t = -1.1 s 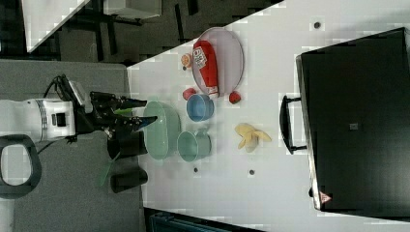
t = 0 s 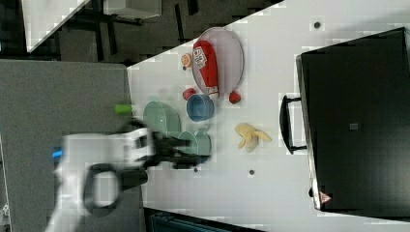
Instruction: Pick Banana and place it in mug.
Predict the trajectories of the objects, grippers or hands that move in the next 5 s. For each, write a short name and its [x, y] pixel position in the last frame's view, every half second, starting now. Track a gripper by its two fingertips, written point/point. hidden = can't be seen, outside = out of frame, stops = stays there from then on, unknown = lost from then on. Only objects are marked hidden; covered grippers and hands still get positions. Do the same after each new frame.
yellow plush peeled banana: [251, 136] [251, 136] [250, 137] [247, 142] [244, 146] [228, 146] [175, 136] [165, 152] [167, 154] [176, 149] [182, 148]
black two-finger gripper: [209, 158]/[192, 142] [233, 148]/[223, 140] [251, 141]/[246, 139] [249, 144]/[244, 142] [247, 148]/[242, 146] [231, 148]/[227, 146] [178, 139]/[173, 137] [166, 156]/[162, 154] [168, 159]/[165, 156] [177, 153]/[173, 150] [173, 152]/[166, 143]

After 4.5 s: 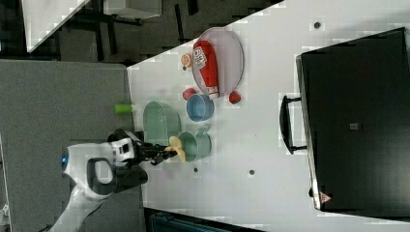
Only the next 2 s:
yellow plush peeled banana: [176, 149] [182, 148] [189, 147] [192, 147] [192, 147]
black two-finger gripper: [177, 153]/[173, 150] [173, 152]/[166, 143] [170, 151]/[159, 137] [162, 158]/[152, 133] [148, 175]/[142, 133]

